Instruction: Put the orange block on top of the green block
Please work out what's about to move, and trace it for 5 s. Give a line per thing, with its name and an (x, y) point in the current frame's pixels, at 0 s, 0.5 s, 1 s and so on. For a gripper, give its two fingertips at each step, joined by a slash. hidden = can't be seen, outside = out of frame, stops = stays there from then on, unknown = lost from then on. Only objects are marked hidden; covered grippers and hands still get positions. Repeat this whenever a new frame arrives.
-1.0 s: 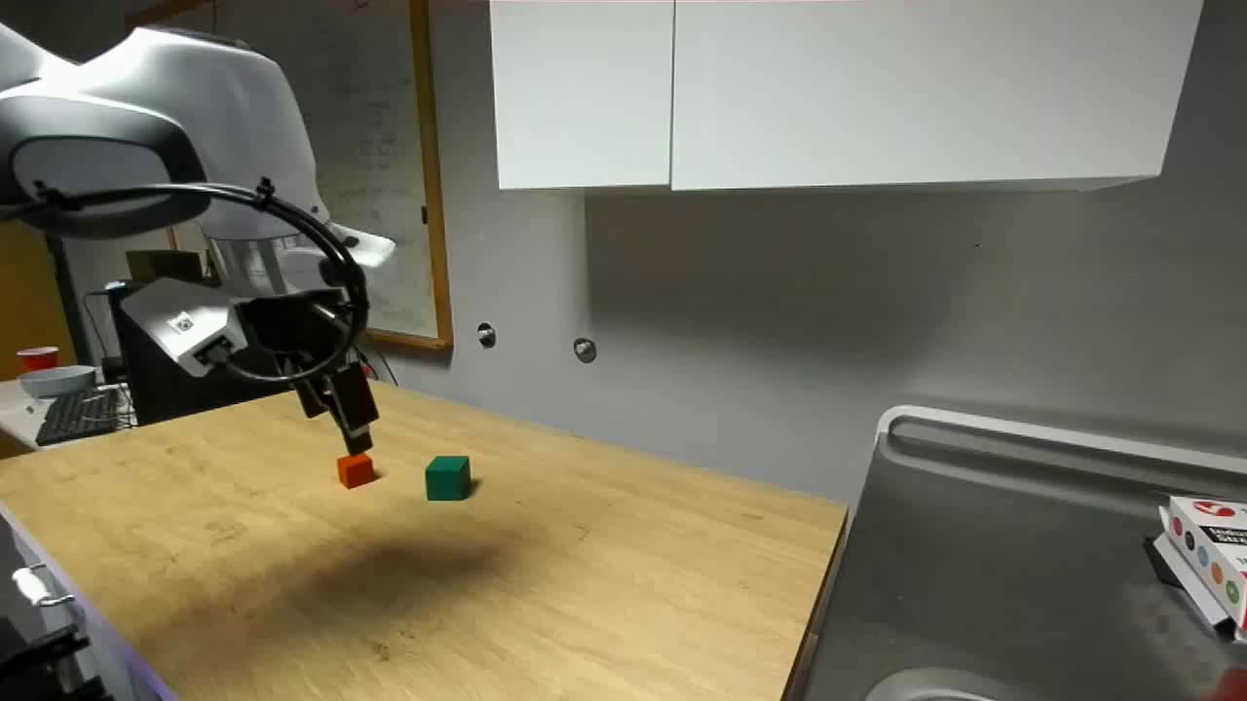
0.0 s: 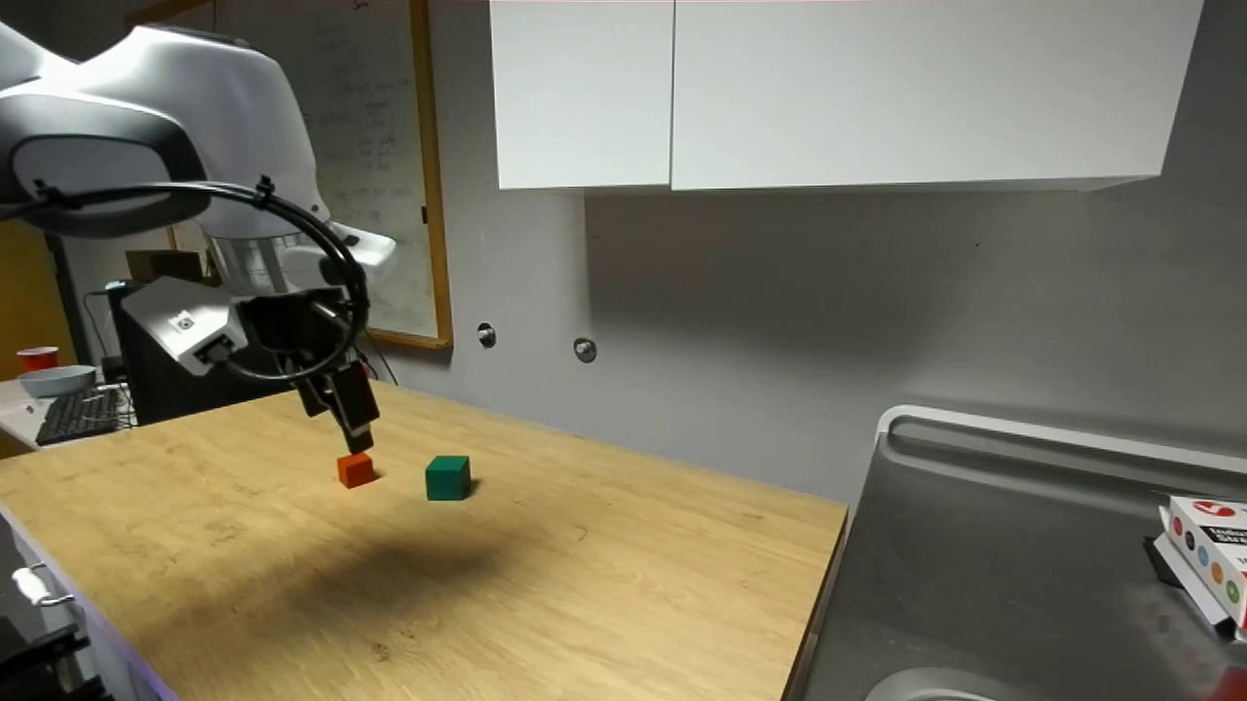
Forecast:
orange block: (355, 469) (355, 469) (355, 469) (355, 469) (355, 469) (356, 469) (370, 460) (400, 439) (430, 417) (450, 414) (457, 433)
robot gripper: (316, 413)/(361, 450) (310, 411)/(356, 447) (314, 413)/(360, 443) (323, 415)/(368, 438) (335, 431)/(377, 451) (349, 456)/(380, 473) (370, 457)/(389, 472) (399, 436)/(418, 449) (429, 414)/(447, 427) (449, 412)/(466, 425) (458, 433)/(474, 446)

